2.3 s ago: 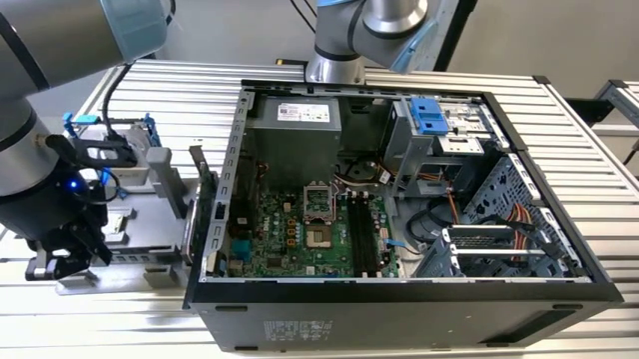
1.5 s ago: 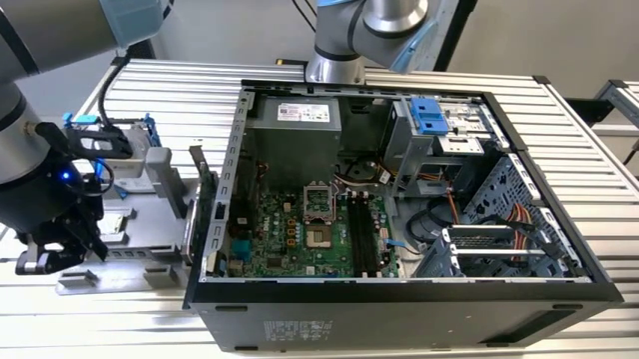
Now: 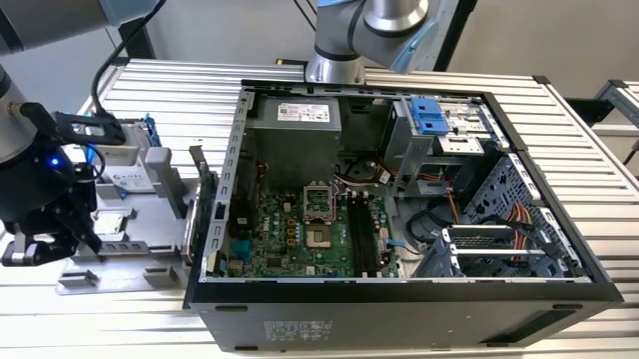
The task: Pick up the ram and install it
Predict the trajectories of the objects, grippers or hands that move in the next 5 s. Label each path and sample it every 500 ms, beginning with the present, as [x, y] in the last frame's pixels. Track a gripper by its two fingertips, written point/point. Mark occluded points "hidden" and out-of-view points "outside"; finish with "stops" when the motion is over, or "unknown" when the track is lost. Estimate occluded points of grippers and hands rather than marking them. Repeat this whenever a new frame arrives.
RAM stick: [94, 248] [92, 246] [90, 243] [88, 240] [86, 238] [85, 235] [82, 233] [81, 232] [80, 230] [78, 228] [76, 225]
gripper: [89, 248]/[89, 248] [88, 246]/[88, 246] [85, 243]/[85, 243] [83, 241]/[83, 241] [81, 238]/[81, 238] [78, 235]/[78, 235] [76, 233]/[76, 233] [75, 231]/[75, 231] [74, 230]/[74, 230] [72, 228]/[72, 228] [70, 226]/[70, 226]

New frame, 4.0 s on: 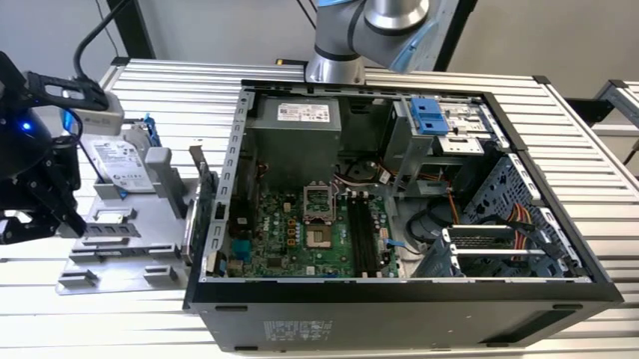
RAM stick: [80, 230] [78, 228] [76, 225] [74, 222] [71, 220] [68, 216] [64, 211] [61, 207] [62, 198] [63, 188] [64, 178]
gripper: [74, 230]/[74, 230] [72, 228]/[72, 228] [70, 226]/[70, 226] [67, 223]/[67, 223] [65, 220]/[65, 220] [62, 217]/[62, 217] [58, 212]/[58, 212] [55, 208]/[55, 208] [55, 199]/[55, 199] [56, 190]/[56, 190] [60, 179]/[60, 179]

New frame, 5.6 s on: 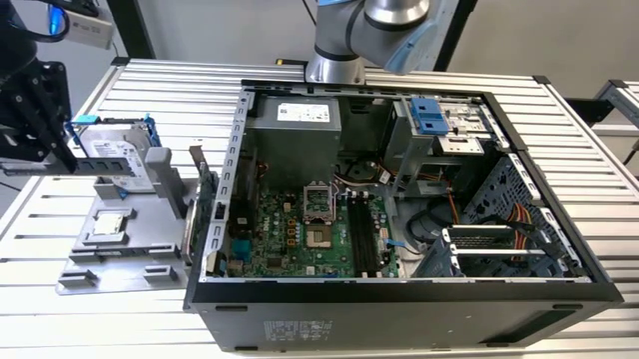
RAM stick: [66, 167] [67, 160] [66, 156] [68, 155] [71, 155] [75, 155] [79, 155] [83, 155] [85, 156] [86, 156] [93, 156]
gripper: [65, 167]/[65, 167] [67, 160]/[67, 160] [66, 154]/[66, 154] [65, 154]/[65, 154] [68, 154]/[68, 154] [74, 155]/[74, 155] [83, 156]/[83, 156] [86, 156]/[86, 156] [87, 156]/[87, 156] [87, 156]/[87, 156] [93, 156]/[93, 156]

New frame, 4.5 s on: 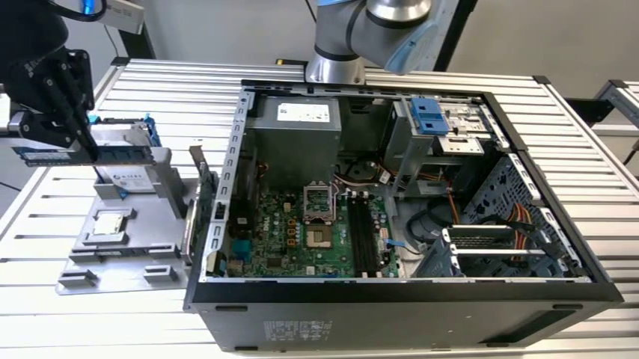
RAM stick: [86, 156] [93, 156] [100, 156] [107, 157] [111, 157] [115, 157] [119, 157] [123, 157] [127, 157] [132, 157] [136, 157]
gripper: [87, 156]/[87, 156] [93, 156]/[93, 156] [101, 156]/[101, 156] [108, 156]/[108, 156] [113, 156]/[113, 156] [118, 156]/[118, 156] [122, 156]/[122, 156] [126, 157]/[126, 157] [129, 157]/[129, 157] [134, 157]/[134, 157] [139, 157]/[139, 157]

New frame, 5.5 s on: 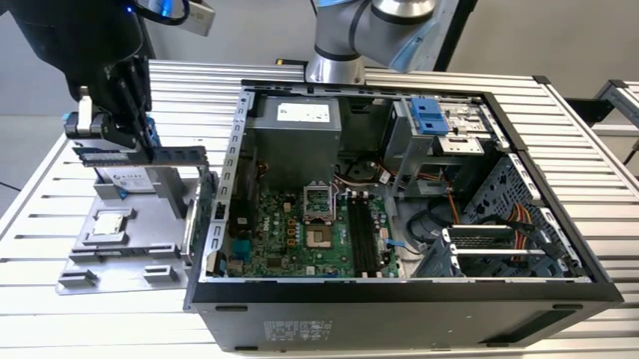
RAM stick: [141, 157] [147, 157] [152, 157] [158, 157] [164, 157] [170, 157] [176, 157] [181, 157] [187, 158] [194, 158] [201, 158]
gripper: [143, 157]/[143, 157] [148, 157]/[148, 157] [153, 157]/[153, 157] [159, 157]/[159, 157] [166, 157]/[166, 157] [172, 157]/[172, 157] [178, 157]/[178, 157] [184, 157]/[184, 157] [190, 158]/[190, 158] [196, 158]/[196, 158] [203, 158]/[203, 158]

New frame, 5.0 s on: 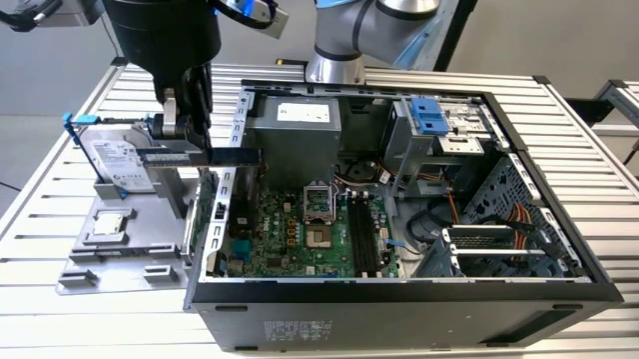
RAM stick: [201, 158] [208, 158] [215, 158] [224, 158] [234, 158] [244, 158] [252, 158] [260, 158] [269, 158] [276, 158] [283, 158]
gripper: [203, 158]/[203, 158] [209, 158]/[209, 158] [216, 158]/[216, 158] [225, 158]/[225, 158] [236, 158]/[236, 158] [244, 158]/[244, 158] [253, 159]/[253, 159] [260, 159]/[260, 159] [268, 159]/[268, 159] [276, 159]/[276, 159] [284, 159]/[284, 159]

